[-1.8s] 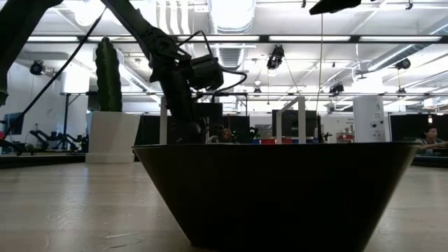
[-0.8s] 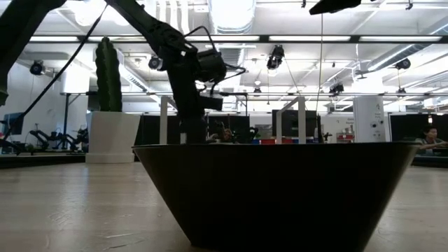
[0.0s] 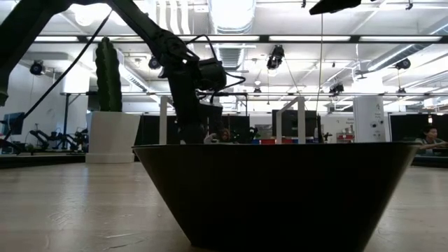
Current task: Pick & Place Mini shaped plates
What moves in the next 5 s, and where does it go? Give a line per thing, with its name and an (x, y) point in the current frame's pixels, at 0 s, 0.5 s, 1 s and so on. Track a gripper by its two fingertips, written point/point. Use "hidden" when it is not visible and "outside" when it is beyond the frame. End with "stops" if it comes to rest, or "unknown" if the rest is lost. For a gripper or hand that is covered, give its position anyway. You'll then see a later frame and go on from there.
robot's left gripper: (199, 155)/(199, 156) (202, 147)/(203, 149) (208, 132)/(208, 134) (213, 101)/(214, 102) (224, 56)/(224, 56) (221, 16)/(222, 13) outside outside (252, 61)/(251, 55) (251, 108)/(249, 104) (252, 111)/(250, 106)
robot's right gripper: (310, 12)/(310, 12) (310, 12)/(310, 12) (310, 12)/(310, 12) (310, 13)/(310, 13) (312, 20)/(312, 20) (321, 24)/(321, 24) (358, 14)/(358, 14) (387, 16)/(387, 16) (382, 7)/(382, 7) stops

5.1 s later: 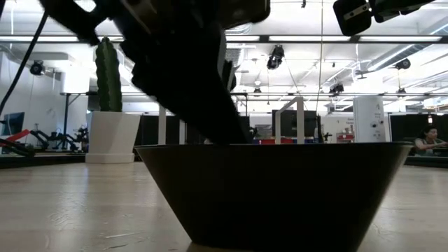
large black angular bowl: (274, 194) (328, 161) (332, 69) (272, 75) (248, 98) (254, 102) (260, 105) (262, 115) (262, 127) (263, 136) (264, 146)
robot's left gripper: (245, 119)/(243, 115) (231, 128)/(231, 128) (266, 47)/(266, 47) (249, 73)/(249, 73) (234, 103)/(234, 103) (242, 104)/(242, 104) (247, 106)/(247, 106) (248, 116)/(248, 116) (248, 127)/(248, 127) stops

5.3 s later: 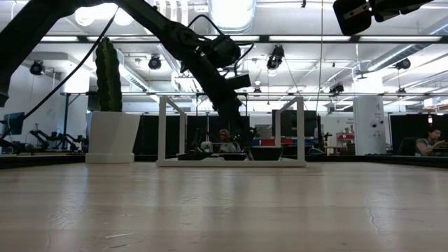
robot's left gripper: (244, 128)/(245, 129) (254, 108)/(255, 108) (253, 65)/(253, 65) outside outside outside outside outside outside outside (85, 23)/(85, 23)

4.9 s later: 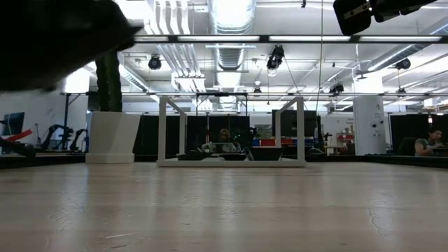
shallow black plate: (59, 57) (218, 31) (219, 72) (213, 93) (207, 114) (201, 133) (198, 141) (198, 144) (199, 142) (198, 144) (196, 149)
robot's left gripper: (9, 36)/(9, 36) (208, 34)/(208, 34) (216, 75)/(216, 75) (204, 105)/(204, 105) (203, 121)/(203, 121) (199, 134)/(199, 134) (197, 140)/(197, 140) (196, 146)/(196, 146) (194, 144)/(194, 144) (196, 142)/(196, 142) (195, 146)/(195, 146)

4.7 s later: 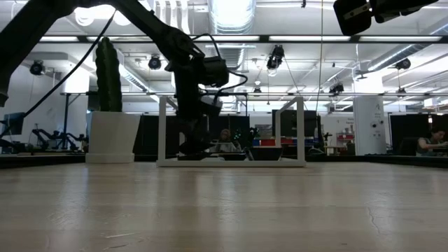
robot's left gripper: (195, 146)/(195, 146) (195, 145)/(194, 146) (195, 143)/(193, 145) (199, 147)/(198, 149) (197, 153)/(197, 155) (203, 153)/(203, 155) (208, 126)/(209, 127) (198, 62)/(198, 61) outside outside outside

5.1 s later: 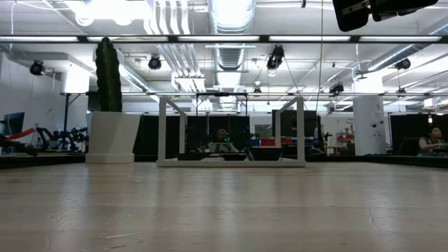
small black square dish: hidden hidden hidden hidden hidden (160, 72) (221, 62) (223, 85) (237, 122) (236, 129) (235, 135)
robot's left gripper: outside outside outside outside outside (47, 55)/(47, 55) (213, 52)/(213, 52) (220, 80)/(220, 80) (234, 116)/(234, 116) (230, 128)/(230, 128) (232, 128)/(232, 128)

